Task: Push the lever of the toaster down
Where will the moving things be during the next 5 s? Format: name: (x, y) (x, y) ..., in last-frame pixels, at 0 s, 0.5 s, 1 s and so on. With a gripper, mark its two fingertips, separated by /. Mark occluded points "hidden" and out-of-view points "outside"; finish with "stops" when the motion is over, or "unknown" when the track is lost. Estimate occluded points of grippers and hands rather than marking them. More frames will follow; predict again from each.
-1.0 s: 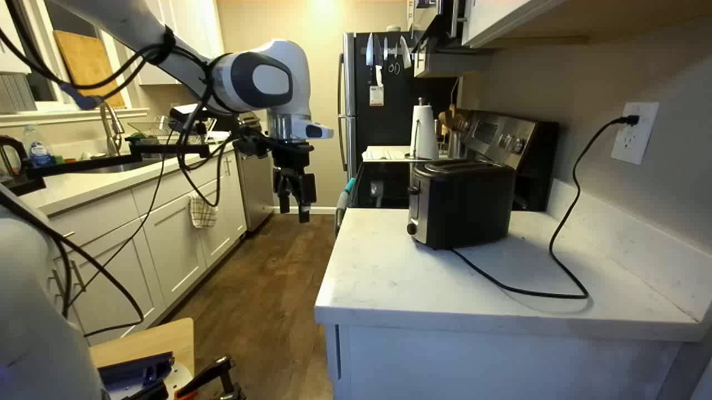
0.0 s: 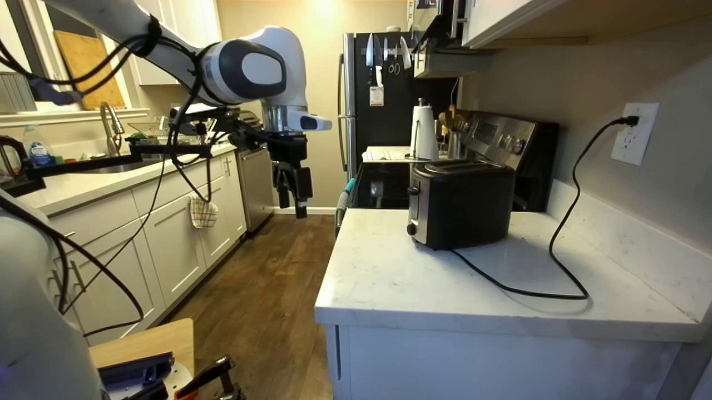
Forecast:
gripper: (301, 217)/(287, 208) (312, 204)/(299, 194) (328, 187)/(321, 181) (340, 165)/(339, 165) (341, 173)/(340, 173) (335, 184)/(335, 184) (337, 182)/(337, 182) (364, 170)/(363, 170) (384, 172)/(384, 172) (405, 187)/(404, 187) (418, 183)/(418, 182)

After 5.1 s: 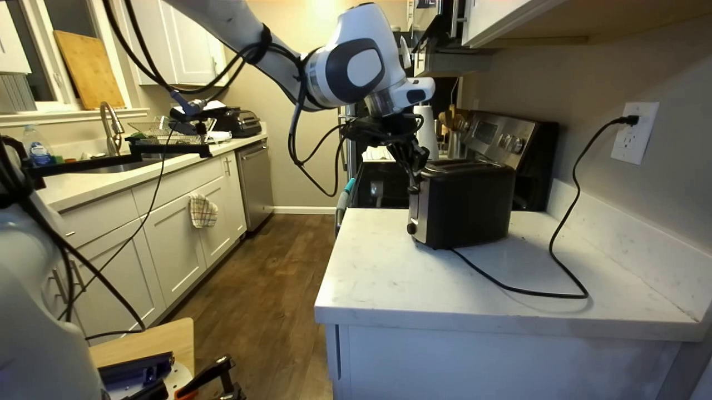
black toaster lever: (413, 190) (412, 189) (412, 190) (412, 191) (412, 195) (413, 202) (414, 209) stops
gripper: (418, 182)/(418, 182) (414, 181)/(414, 181) (405, 180)/(405, 180) (407, 183)/(407, 183) (408, 190)/(408, 190) (413, 197)/(413, 197) (415, 208)/(415, 208) (418, 210)/(418, 210) (420, 209)/(420, 208) (399, 190)/(398, 190) (377, 177)/(377, 177)

